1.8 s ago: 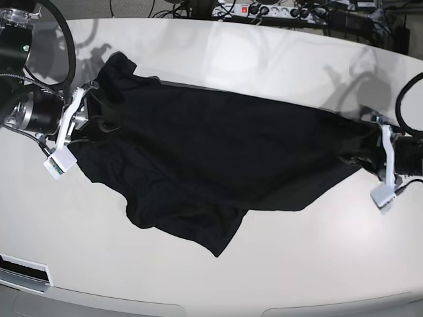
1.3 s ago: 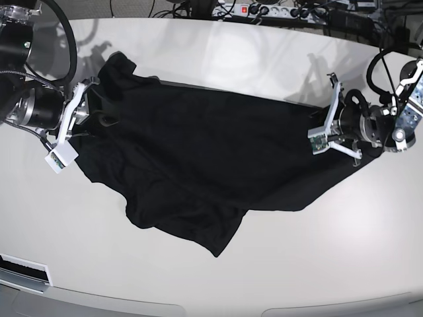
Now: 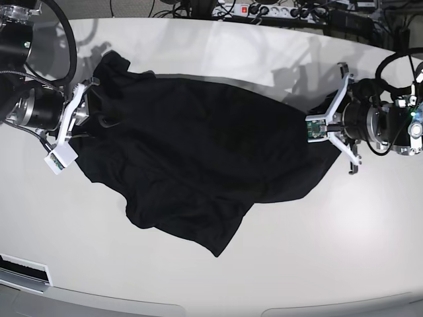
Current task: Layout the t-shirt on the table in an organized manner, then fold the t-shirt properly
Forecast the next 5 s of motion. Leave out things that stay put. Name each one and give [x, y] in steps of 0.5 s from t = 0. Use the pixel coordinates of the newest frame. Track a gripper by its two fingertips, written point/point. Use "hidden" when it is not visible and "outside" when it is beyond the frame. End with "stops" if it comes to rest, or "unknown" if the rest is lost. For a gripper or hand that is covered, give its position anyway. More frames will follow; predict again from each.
black t-shirt: [197, 145] [202, 148] [208, 151] [210, 152] [209, 151] stops
robot's left gripper: [320, 124]/[320, 122] [342, 215]/[342, 214] [339, 225]/[338, 223] [337, 222]/[336, 221] [325, 176]/[324, 175] [306, 174]/[306, 173] [304, 182]/[302, 177] [360, 246]/[342, 227] [367, 179]/[349, 165] [345, 131]/[325, 121] [342, 137]/[330, 133]
robot's right gripper: [121, 118]/[108, 130] [123, 117]/[110, 129] [192, 83]/[182, 99] [262, 80]/[252, 99] [287, 108]/[274, 126] [300, 124]/[281, 146] [290, 147]/[288, 149] [269, 154]/[268, 155] [251, 189]/[250, 190] [233, 177]/[232, 178] [231, 174]/[219, 184]

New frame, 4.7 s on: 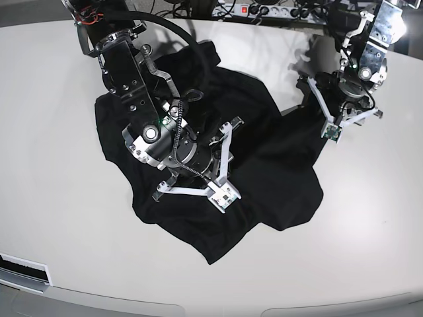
black t-shirt: [207, 151] [206, 152] [202, 150] [197, 148] [196, 147] [196, 147] [196, 147] [196, 146] [196, 146] [197, 148] [200, 147]
robot's left gripper: [345, 128]/[326, 119] [343, 147]/[342, 146] [310, 219]/[309, 218] [221, 215]/[220, 214] [287, 259]/[256, 248] [336, 191]/[313, 194] [328, 194]/[307, 199] [304, 194]/[282, 196] [286, 193]/[285, 193] [291, 232]/[290, 231] [338, 185]/[336, 184]
robot's right gripper: [232, 173]/[222, 182] [231, 174]/[219, 185] [211, 173]/[199, 184] [150, 195]/[137, 202] [138, 192]/[125, 200] [137, 190]/[124, 197] [137, 191]/[124, 198] [136, 189]/[123, 197] [136, 190]/[123, 197] [126, 186]/[114, 193] [109, 145]/[97, 151]

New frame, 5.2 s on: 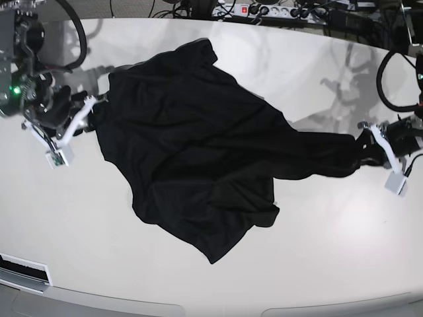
black t-shirt: [201, 145] [202, 143] [203, 143] [203, 143] [203, 143] [213, 144] [226, 148] [222, 172] [218, 188] [221, 198] [231, 227]
robot's left gripper: [347, 161]/[346, 161] [355, 126]/[354, 126] [354, 124]/[353, 123] [354, 125]/[353, 125] [352, 125]/[351, 125] [361, 136]/[360, 136] [408, 172]/[408, 171] outside outside outside outside
robot's right gripper: [100, 127]/[88, 132] [124, 99]/[103, 102] [142, 96]/[121, 100] [138, 97]/[126, 100] [146, 90]/[125, 93] [141, 110]/[140, 110] [100, 125]/[98, 126] [78, 141]/[76, 142] [28, 183]/[27, 184] [46, 129]/[45, 130] [68, 129]/[67, 130]

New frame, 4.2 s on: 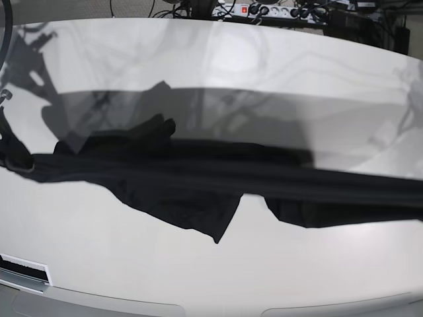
black t-shirt: [215, 180] [225, 209] [235, 239] [237, 233] [228, 173] [235, 175] [227, 213] [217, 175] [219, 153] [218, 158] [216, 154]
robot's left gripper: outside outside outside/[422, 227] outside [380, 155]/[380, 155] [371, 118]/[370, 118] outside [379, 154]/[378, 153] [379, 139]/[378, 139] [396, 121]/[395, 121] [406, 126]/[405, 126]
robot's right gripper: [29, 167]/[27, 168] [68, 117]/[67, 118] [39, 194]/[37, 195] [24, 244]/[23, 245] [94, 97]/[93, 98] [110, 106]/[109, 107] [32, 244]/[31, 246] [105, 97]/[104, 98] [106, 87]/[105, 88] [87, 81]/[86, 82] [90, 67]/[89, 68]

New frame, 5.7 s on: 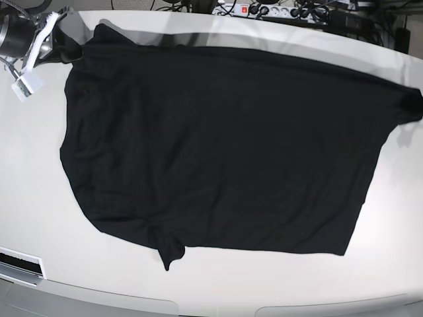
black t-shirt: [219, 144] [219, 130] [216, 133] [212, 137] [212, 137] [211, 139] stops
robot's left gripper: [412, 110]/[411, 110] [412, 75]/[412, 75] [405, 95]/[404, 95] [399, 130]/[398, 130] [393, 141]/[392, 140] [389, 140]/[388, 140] [392, 144]/[391, 143] [392, 147]/[391, 147] [409, 178]/[395, 170] [401, 159]/[387, 150] [401, 159]/[387, 151]
robot's right gripper: [79, 57]/[77, 58] [82, 19]/[80, 20] [79, 44]/[78, 45] [82, 86]/[81, 87] [85, 106]/[84, 107] [99, 111]/[97, 111] [97, 120]/[95, 121] [95, 129]/[93, 130] [95, 135]/[73, 148] [110, 78]/[89, 89] [117, 68]/[93, 74]

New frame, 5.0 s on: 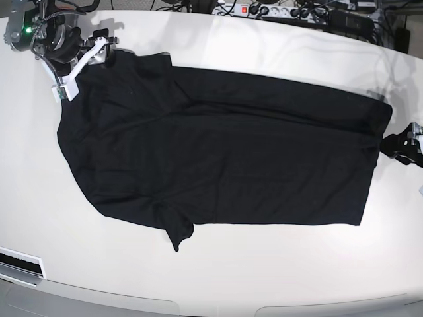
robot's left gripper: [401, 159]/[387, 151] [400, 159]/[387, 151] [400, 158]/[387, 150] [400, 157]/[387, 149] [400, 157]/[386, 149] [400, 157]/[386, 149] [400, 157]/[388, 149] [389, 149]/[389, 149] [364, 139]/[364, 139] [345, 129]/[345, 129] [348, 114]/[348, 114]
robot's right gripper: [116, 68]/[92, 74] [126, 60]/[104, 64] [131, 75]/[130, 76] [131, 142]/[129, 143] [130, 175]/[128, 175] [114, 172]/[113, 171] [122, 206]/[104, 206] [117, 142]/[116, 143] [110, 115]/[109, 116] [107, 115]/[106, 115] [105, 104]/[104, 104]

